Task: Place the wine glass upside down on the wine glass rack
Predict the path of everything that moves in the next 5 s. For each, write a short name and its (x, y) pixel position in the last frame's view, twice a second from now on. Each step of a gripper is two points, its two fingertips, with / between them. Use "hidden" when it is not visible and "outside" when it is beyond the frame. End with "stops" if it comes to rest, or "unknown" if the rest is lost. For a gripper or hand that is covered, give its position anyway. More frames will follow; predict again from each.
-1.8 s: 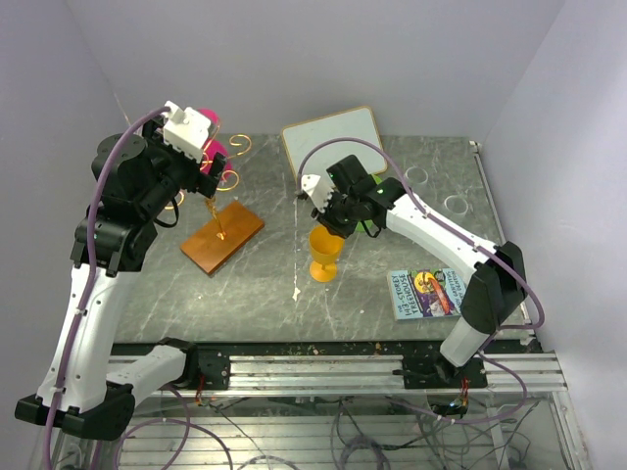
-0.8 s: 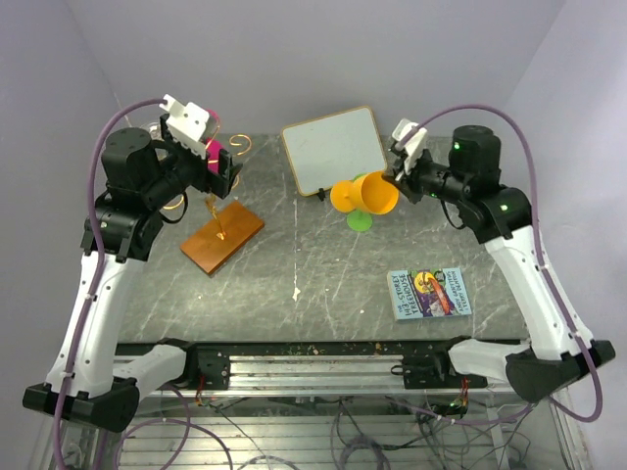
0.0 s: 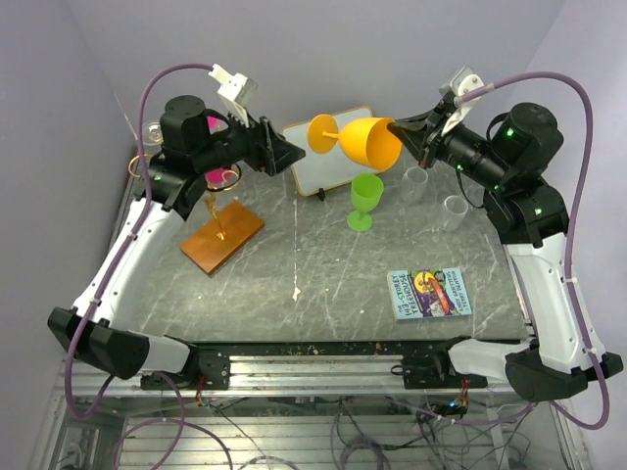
orange wine glass: (361, 141) (360, 151) (357, 157) (311, 154) (264, 150) (218, 153) (184, 199) (158, 231) (157, 216) (162, 201) (169, 188)
robot's left gripper: (286, 141)/(305, 153) (312, 147)/(321, 153) (317, 152)/(317, 152) (293, 145)/(293, 145) (224, 104)/(224, 104) (166, 122)/(166, 122) (147, 177)/(147, 177) (130, 196)/(130, 196) (130, 183)/(130, 183) (140, 163)/(140, 163) (153, 155)/(153, 155)
robot's right gripper: (389, 123)/(391, 122) (388, 131)/(389, 129) (384, 139)/(386, 137) (384, 165)/(409, 132) (386, 202)/(409, 166) (375, 241)/(390, 209) stops

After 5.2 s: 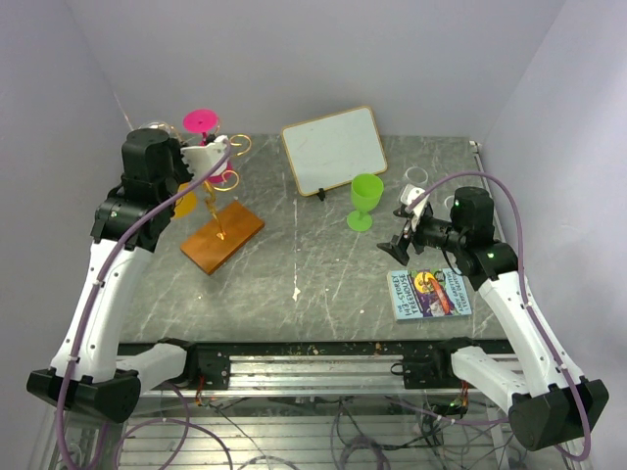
orange wine glass: (171, 184) (164, 184) (162, 185) (160, 187) (159, 189) (157, 192) (159, 196) (160, 199) stops
robot's left gripper: (151, 151)/(151, 151) (146, 149)/(146, 149) (142, 151)/(142, 151) (144, 156)/(144, 156) (145, 161)/(145, 161) (141, 164)/(141, 164) (144, 171)/(144, 171) (143, 166)/(147, 173) (144, 171)/(150, 180) (143, 176)/(150, 186) (156, 155)/(179, 172)
robot's right gripper: (378, 244)/(393, 213) (378, 244)/(393, 213) (377, 244)/(393, 213) (377, 244)/(392, 213) (377, 244)/(392, 213) (377, 245)/(392, 213) (377, 245)/(391, 214) (377, 245)/(391, 214) (377, 245)/(391, 214) (377, 244)/(392, 213) (384, 219)/(404, 192)

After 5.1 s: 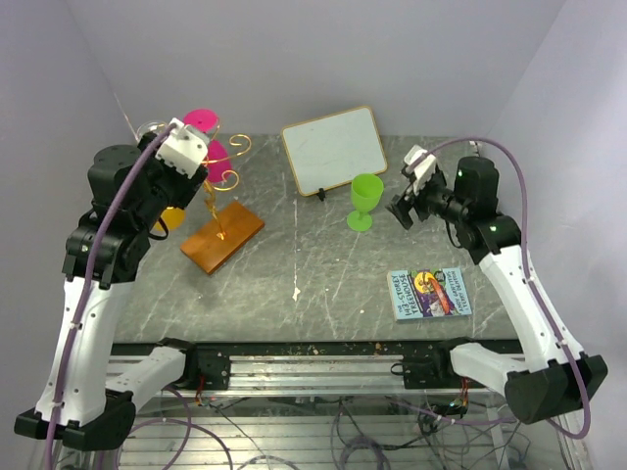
green wine glass: (364, 201) (364, 201) (364, 201) (364, 200) (371, 193) (377, 168) (382, 140) (380, 137) (375, 144) (373, 151) (347, 142)
robot's left gripper: (162, 153)/(191, 172) (173, 151)/(213, 172) (180, 151)/(218, 174) (184, 151)/(221, 175) (189, 149)/(226, 172) (218, 141)/(249, 165) (257, 128)/(283, 148) (300, 137)/(321, 147) (322, 144)/(329, 147) (329, 150)/(329, 150) (319, 148)/(319, 148)
robot's right gripper: (386, 205)/(407, 179) (374, 187)/(390, 172) (378, 184)/(390, 177) (374, 185)/(377, 182) (383, 178)/(384, 177) (404, 141)/(405, 140) (411, 120)/(413, 119) (404, 117)/(405, 115) (405, 125)/(406, 123) (401, 129)/(402, 127) (396, 155)/(413, 132)

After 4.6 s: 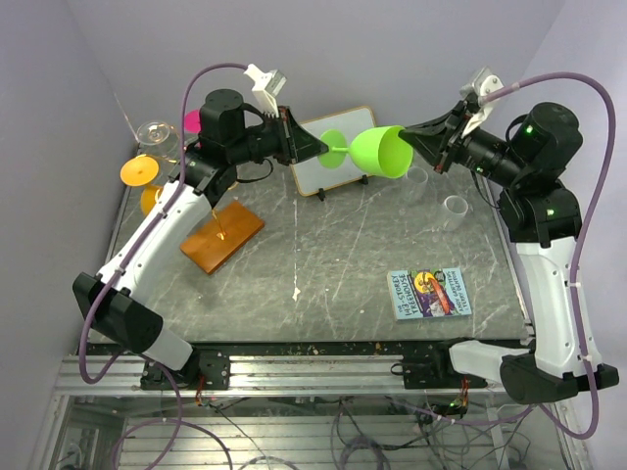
green wine glass: (372, 152) (341, 139) (307, 123) (262, 95) (258, 107) (263, 118) (259, 136) (251, 150) (245, 158) (241, 163) (244, 170)
robot's left gripper: (329, 150)/(329, 150) (311, 143)/(311, 143) (256, 110)/(256, 110) (209, 82)/(209, 82) (217, 87)/(217, 87) (236, 99)/(236, 99) (238, 109)/(238, 109) (233, 123)/(233, 123) (226, 129)/(226, 129) (220, 132)/(220, 132) (229, 140)/(229, 140)
robot's right gripper: (400, 131)/(402, 129) (398, 159)/(417, 134) (408, 191)/(433, 156) (387, 246)/(404, 210) (380, 262)/(394, 228) (379, 263)/(392, 229) stops

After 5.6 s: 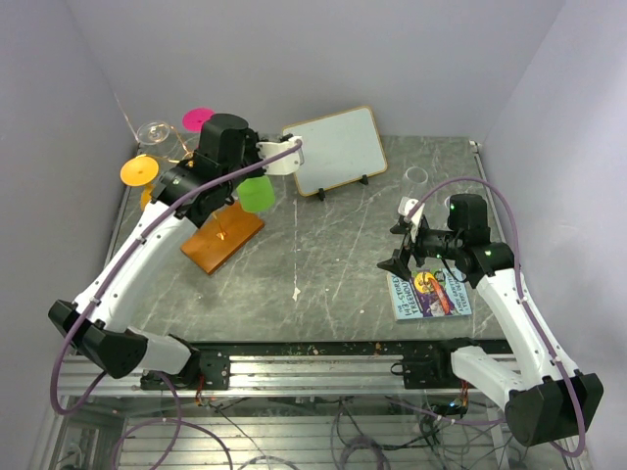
green wine glass: (250, 177) (255, 172) (253, 170) (250, 170) (244, 165) stops
robot's left gripper: (242, 145)/(242, 145) (248, 141)/(248, 141) (242, 139)/(242, 140) (239, 141)/(240, 143) (237, 144)/(239, 149) (232, 143)/(237, 153) (222, 141)/(236, 168) (241, 164)/(256, 206) (245, 175)/(259, 216) stops
robot's right gripper: (378, 264)/(390, 231) (378, 264)/(391, 231) (378, 264)/(390, 231) (378, 264)/(391, 231) (378, 265)/(391, 232) (378, 265)/(391, 232) (380, 261)/(395, 230) (413, 205)/(448, 186) (465, 196)/(494, 192) (460, 204)/(472, 202) (463, 205)/(466, 204)

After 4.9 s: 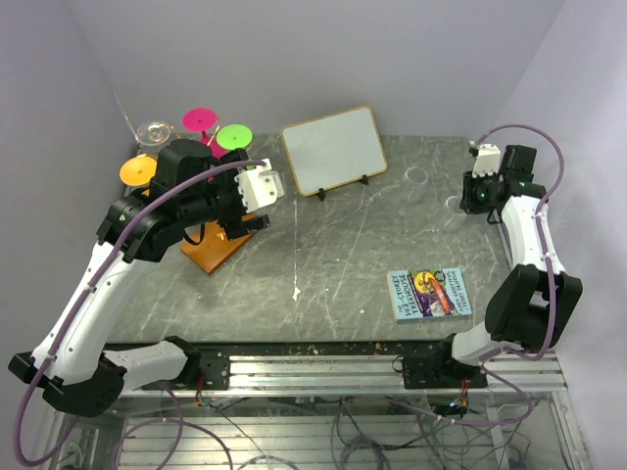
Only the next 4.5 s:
clear wine glass: (451, 216) (447, 215) (393, 217) (373, 192) (377, 158) (373, 153) (369, 159) (361, 165) (344, 158) (317, 147)
robot's left gripper: (247, 174)/(261, 215) (246, 170)/(263, 210) (246, 160)/(270, 192) (269, 158)/(290, 173) (298, 161)/(314, 166) (314, 167)/(325, 170) (319, 169)/(324, 170) (318, 168)/(318, 168) (300, 161)/(300, 161) (259, 139)/(259, 139)
robot's right gripper: (461, 206)/(466, 205) (462, 202)/(464, 201) (403, 203)/(404, 201) (396, 174)/(398, 172) (403, 142)/(405, 140) (401, 137)/(403, 135) (397, 143)/(399, 141) (392, 151)/(395, 147) (387, 164)/(396, 146) (390, 183)/(404, 155)

